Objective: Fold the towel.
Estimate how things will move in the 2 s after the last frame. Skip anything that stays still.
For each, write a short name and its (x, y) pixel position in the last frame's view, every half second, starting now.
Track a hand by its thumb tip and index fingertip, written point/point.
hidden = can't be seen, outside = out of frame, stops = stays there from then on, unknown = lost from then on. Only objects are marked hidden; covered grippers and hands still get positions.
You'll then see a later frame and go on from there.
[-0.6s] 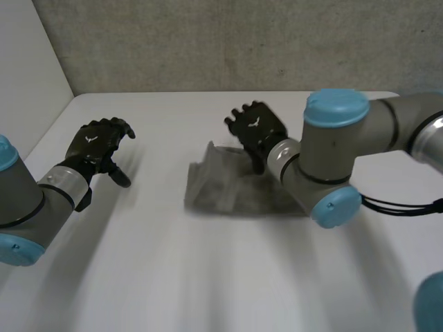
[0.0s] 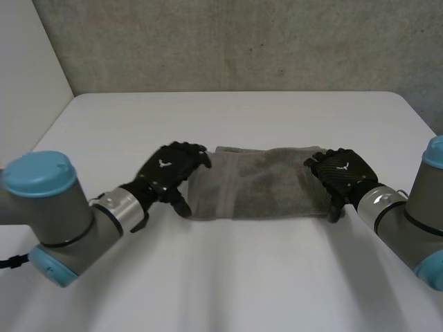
gray towel: (262, 183) (280, 189) (298, 195) (264, 199) (264, 199)
left robot hand: (188, 214)/(210, 167) (188, 215)/(210, 168) (187, 216)/(210, 170) (192, 163)/(206, 110) (242, 198)/(255, 146)
right robot hand: (332, 221)/(305, 164) (352, 206)/(337, 170) (372, 192)/(368, 177) (235, 237)/(213, 216) (299, 202)/(278, 140)

